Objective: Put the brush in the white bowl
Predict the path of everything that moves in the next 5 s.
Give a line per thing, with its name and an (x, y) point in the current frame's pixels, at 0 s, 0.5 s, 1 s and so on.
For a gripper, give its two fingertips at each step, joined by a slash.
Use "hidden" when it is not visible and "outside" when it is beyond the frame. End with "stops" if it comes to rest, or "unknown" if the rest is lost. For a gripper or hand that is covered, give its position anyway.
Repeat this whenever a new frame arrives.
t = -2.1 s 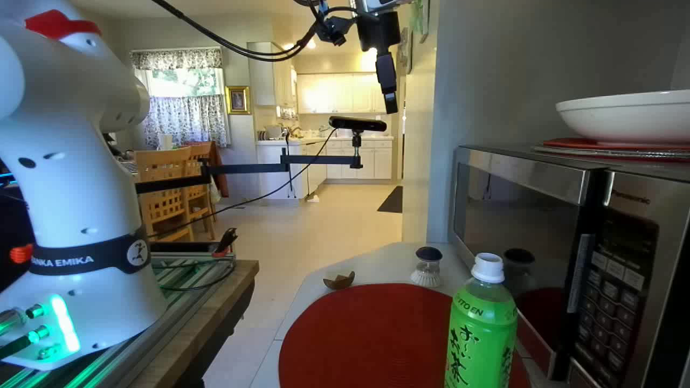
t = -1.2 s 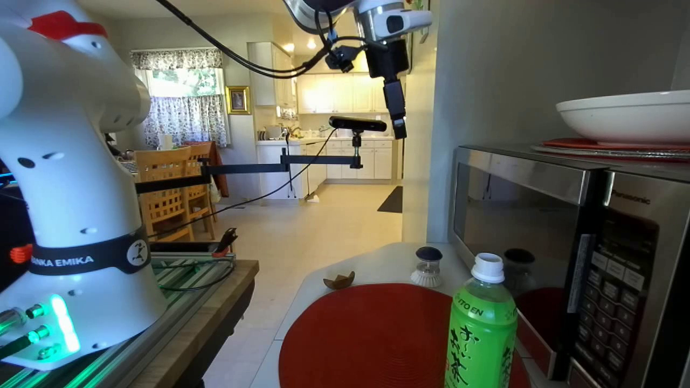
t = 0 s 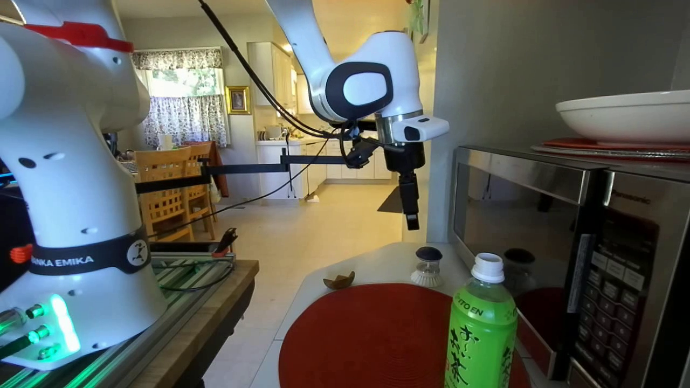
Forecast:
gripper: (415, 229)/(413, 211) (417, 242)/(414, 222) (419, 243)/(416, 223) (426, 253)/(423, 232) (437, 257)/(433, 237) (438, 257)/(429, 238) (441, 253)/(429, 237) (435, 251)/(422, 236) (434, 257)/(421, 242) (434, 264)/(422, 247) (436, 266)/(427, 255)

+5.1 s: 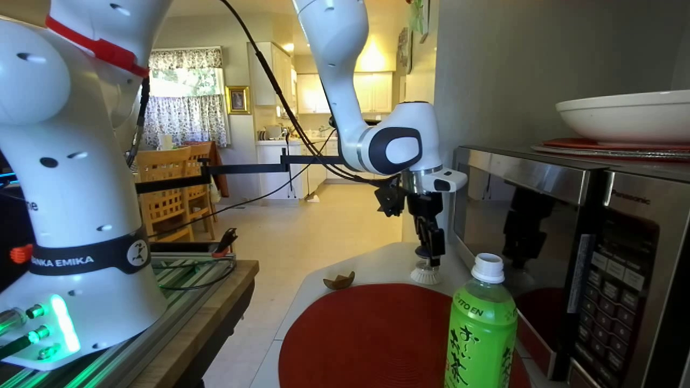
dish brush with dark cap and white bristles: (425, 264) (421, 234) (418, 204) (429, 172) (452, 138) (455, 124) (474, 109) (494, 94) (513, 75) (550, 75) (582, 75)
gripper: (436, 266)/(428, 255) (442, 249)/(433, 239) (428, 206)/(422, 197) (438, 175)/(433, 167) (464, 135)/(457, 129) (467, 123)/(459, 118) (507, 110)/(497, 106) (508, 93)/(497, 91) (530, 70)/(516, 72) (571, 66)/(553, 71) (600, 65)/(581, 69)

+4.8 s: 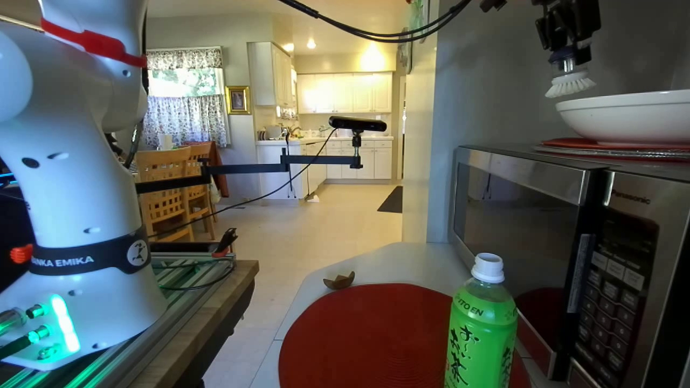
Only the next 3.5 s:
dish brush with dark cap and white bristles: (568, 73) (603, 78) (626, 96) (637, 104) (644, 112) stops
gripper: (587, 63)/(568, 68) (622, 67)/(601, 71) (649, 85)/(626, 86) (658, 94)/(634, 94) (663, 86)/(627, 88) (641, 52)/(608, 61) (576, 41)/(555, 52) (507, 55)/(497, 62)

